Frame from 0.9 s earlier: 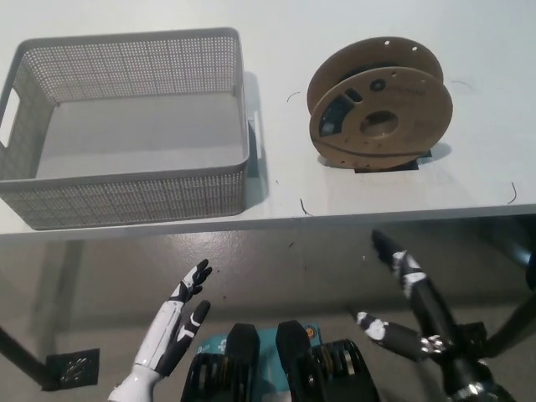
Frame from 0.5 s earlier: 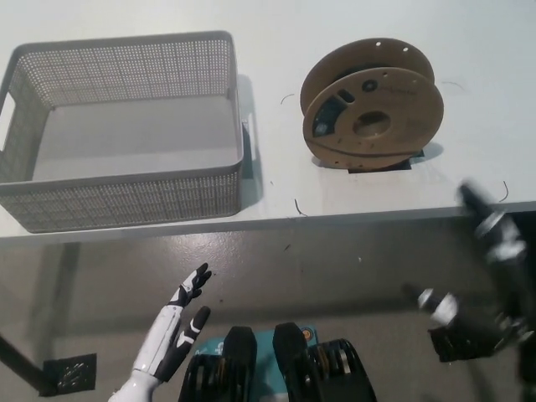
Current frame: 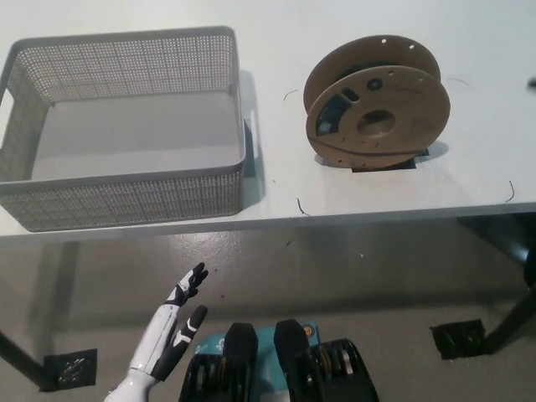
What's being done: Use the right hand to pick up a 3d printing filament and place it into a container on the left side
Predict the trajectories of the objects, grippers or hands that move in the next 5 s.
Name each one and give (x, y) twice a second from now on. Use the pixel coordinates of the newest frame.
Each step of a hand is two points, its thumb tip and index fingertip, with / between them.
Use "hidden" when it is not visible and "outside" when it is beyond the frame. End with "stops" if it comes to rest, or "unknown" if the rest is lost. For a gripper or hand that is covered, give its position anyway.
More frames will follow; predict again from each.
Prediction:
brown cardboard filament spool: (377, 102) (377, 102) (378, 102) (381, 101) (382, 101) (382, 101) (379, 103) (371, 101) (373, 97) (383, 102) (380, 90)
left robot hand: (204, 308)/(203, 264) (203, 307)/(204, 262) (205, 309)/(205, 265) (211, 313)/(211, 269) (213, 313)/(212, 267) (214, 312)/(212, 265) (212, 312)/(209, 265) (210, 311)/(208, 264) (209, 311)/(207, 264) (209, 314)/(207, 267) (209, 318)/(206, 272)
right robot hand: (529, 84)/(534, 4) outside (418, 13)/(425, 0) (377, 17)/(371, 0) (382, 28)/(363, 0) (381, 82)/(356, 29) (379, 103)/(351, 44) (358, 95)/(347, 40) (352, 75)/(361, 28) (391, 63)/(405, 62) (408, 49)/(413, 68)

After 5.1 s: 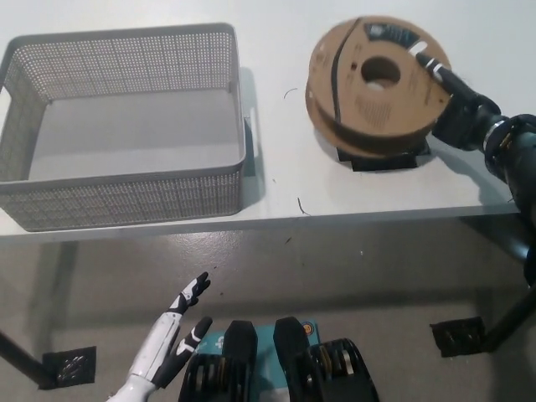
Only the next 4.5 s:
brown cardboard filament spool: (379, 86) (377, 5) (244, 0) (165, 57) (163, 107) (165, 122) stops
left robot hand: (209, 319)/(206, 273) (209, 320)/(207, 275) (215, 330)/(214, 284) (219, 336)/(218, 290) (222, 330)/(222, 282) (225, 325)/(225, 277) (225, 326)/(225, 280) (224, 328)/(224, 283) stops
right robot hand: (410, 45)/(412, 67) (414, 3)/(414, 4) (279, 0)/(283, 0) (181, 5)/(198, 12) (152, 36)/(187, 0) (190, 34)/(218, 0) (297, 10)/(329, 0) (335, 94)/(371, 30) (357, 246)/(403, 167) (360, 327)/(395, 224)

